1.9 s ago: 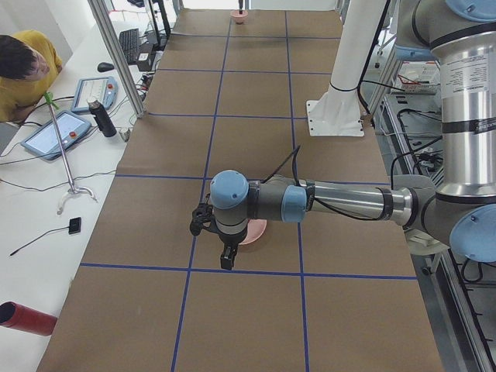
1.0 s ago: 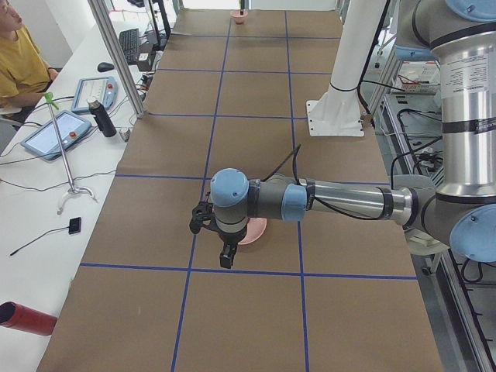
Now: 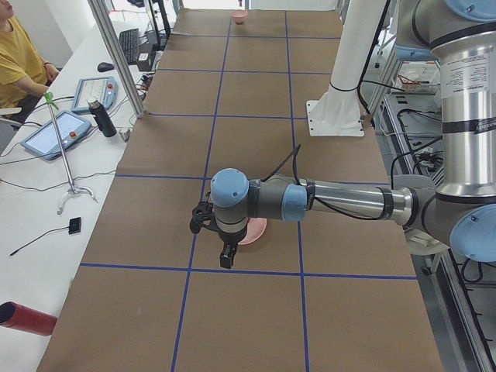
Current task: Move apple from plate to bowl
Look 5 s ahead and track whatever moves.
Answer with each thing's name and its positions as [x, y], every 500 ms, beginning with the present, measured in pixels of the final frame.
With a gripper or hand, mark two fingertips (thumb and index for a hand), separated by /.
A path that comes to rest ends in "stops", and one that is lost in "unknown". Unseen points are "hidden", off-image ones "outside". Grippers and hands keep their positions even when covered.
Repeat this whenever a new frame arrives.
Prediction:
robot's right gripper: [243, 8]/[242, 4] [245, 10]/[246, 6] [245, 11]/[248, 6] [245, 12]/[251, 7] [245, 12]/[251, 8] [245, 13]/[252, 8] [245, 14]/[252, 9] [246, 15]/[253, 10] stops

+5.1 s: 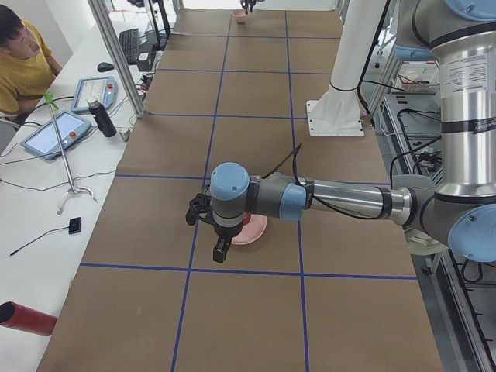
small pink bowl: [241, 16] [240, 16] [232, 13] [221, 9] [211, 10] [206, 35] [218, 71] [224, 93] [227, 108] stops
hand on the left: outside outside outside outside outside outside outside outside [30, 111]/[26, 118] [26, 103]/[21, 110] [25, 88]/[20, 94]
robot's left gripper: [222, 259]/[233, 233] [222, 257]/[233, 231] [222, 257]/[233, 231] [223, 258]/[234, 232] [226, 260]/[236, 234] [227, 261]/[237, 235] [229, 263]/[239, 236] [230, 267]/[240, 240] [231, 268]/[240, 241] [230, 267]/[240, 241] [223, 258]/[234, 233]
robot's right gripper: [248, 16]/[253, 14] [249, 15]/[250, 15] [245, 12]/[246, 12] [234, 5]/[235, 5] [216, 7]/[217, 7] [208, 30]/[209, 30] [221, 67]/[221, 66] [229, 92]/[230, 91] [231, 101]/[232, 101] [228, 102]/[231, 98] [212, 79]/[220, 73]

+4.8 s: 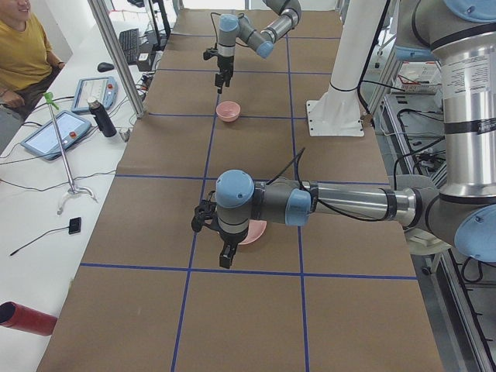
red and yellow apple: hidden hidden hidden [241, 215] [241, 215] [241, 216] [242, 217] [236, 201] [229, 176] [226, 133] [226, 113]
hand on the left: [23, 99]/[19, 106] [26, 74]/[21, 78] [30, 48]/[24, 49] [35, 33]/[31, 32] [45, 47]/[51, 48] [56, 55]/[62, 58] [67, 64]/[72, 68] [70, 66]/[76, 71] stops
robot's left gripper: [228, 264]/[238, 238] [215, 247]/[227, 222] [214, 228]/[226, 205] [220, 220]/[231, 199] [228, 219]/[237, 200] [232, 221]/[241, 203] [236, 227]/[245, 209] [235, 223]/[243, 208] [225, 186]/[230, 171] [223, 138]/[224, 125] [226, 112]/[224, 100]
robot's right gripper: [219, 92]/[226, 87] [205, 61]/[211, 54] [205, 38]/[207, 30] [217, 21]/[216, 14] [225, 17]/[224, 10] stops

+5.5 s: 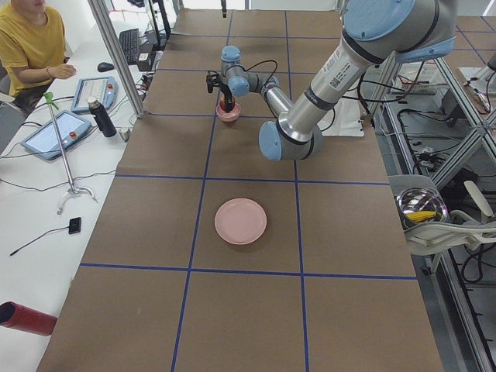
hand on the left: [71, 66]/[76, 71] [71, 66]/[76, 71] [71, 66]/[76, 71] [71, 66]/[76, 71] [71, 67]/[77, 71] [73, 68]/[80, 73] [73, 68]/[79, 74] [73, 68]/[80, 74] [71, 67]/[78, 72] [69, 64]/[75, 69] [52, 38]/[50, 39]
robot's left gripper: [228, 113]/[226, 102] [229, 116]/[228, 103] [228, 115]/[228, 102] [219, 139]/[224, 124] [202, 179]/[213, 163] [204, 235]/[215, 213] [221, 273]/[228, 246] [224, 272]/[231, 244] stops
robot's right gripper: [226, 18]/[225, 11] [226, 18]/[225, 11] [226, 18]/[225, 11] [227, 18]/[226, 11] [230, 12]/[230, 6] [238, 3]/outside stops

